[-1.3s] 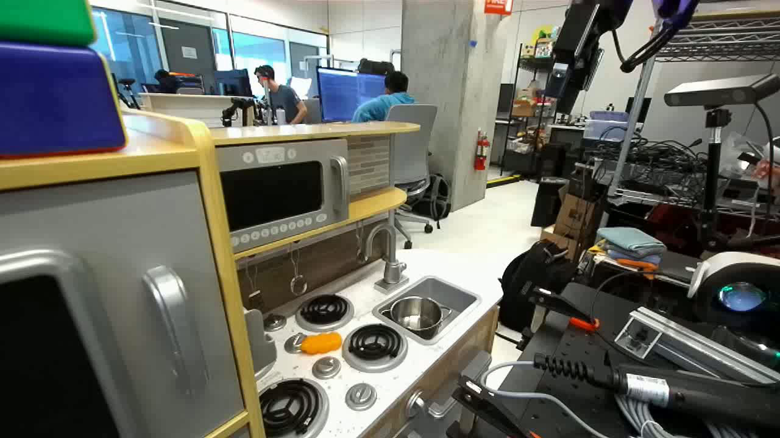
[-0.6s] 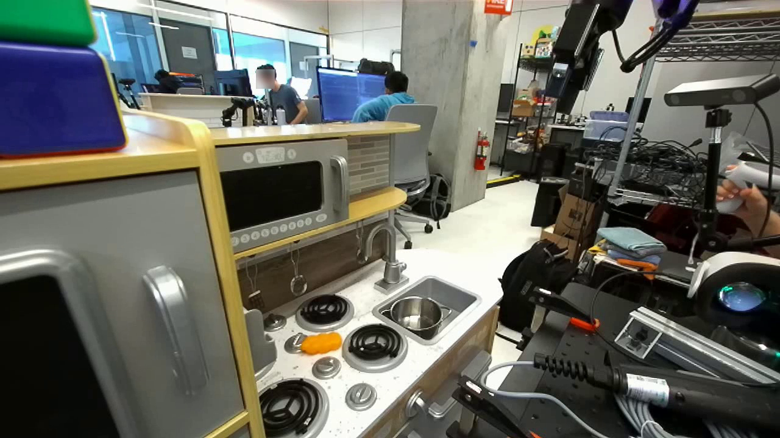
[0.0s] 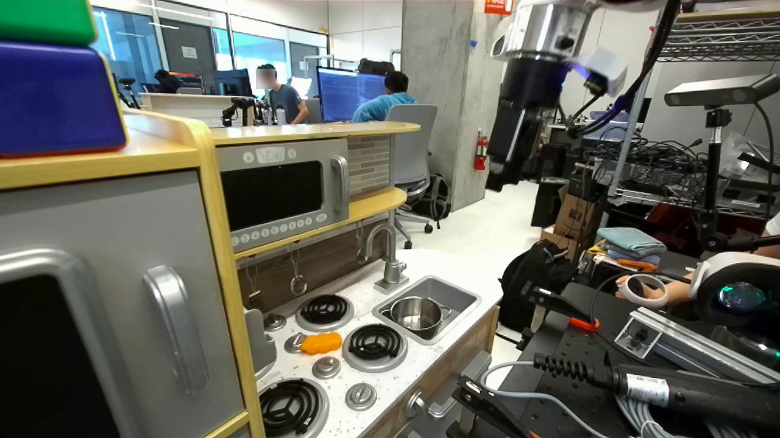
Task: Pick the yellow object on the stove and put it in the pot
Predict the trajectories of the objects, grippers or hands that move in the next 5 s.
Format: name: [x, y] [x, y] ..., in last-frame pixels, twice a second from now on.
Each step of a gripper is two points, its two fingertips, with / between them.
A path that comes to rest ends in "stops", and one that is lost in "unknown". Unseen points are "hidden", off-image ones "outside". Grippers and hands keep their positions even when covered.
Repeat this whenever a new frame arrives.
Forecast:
gripper: [512, 181]/[497, 187] [441, 248]/[413, 267] [379, 284]/[343, 305] [363, 293]/[329, 315] [400, 268]/[386, 296] [404, 267]/[394, 296] [393, 301]/[381, 332] [346, 316]/[329, 348] [318, 294]/[299, 322] [323, 313]/[305, 342] [325, 330]/[307, 359]

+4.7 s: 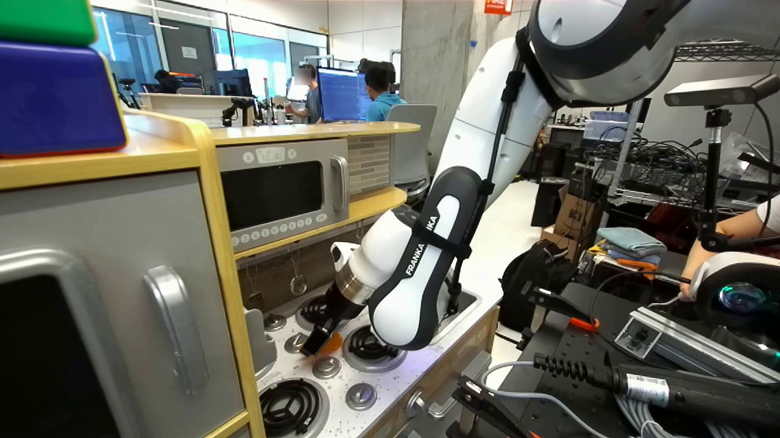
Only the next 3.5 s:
orange-yellow toy food: [322, 343] [322, 345] [358, 332] [396, 318] [425, 310] [429, 316] [419, 325] [417, 326]
gripper: [325, 321]/[306, 350] [321, 338]/[309, 359] [308, 334]/[299, 347] [360, 309]/[352, 320] [427, 304]/[418, 312] [430, 313]/[420, 319] [432, 312]/[413, 321] [417, 289]/[390, 292]

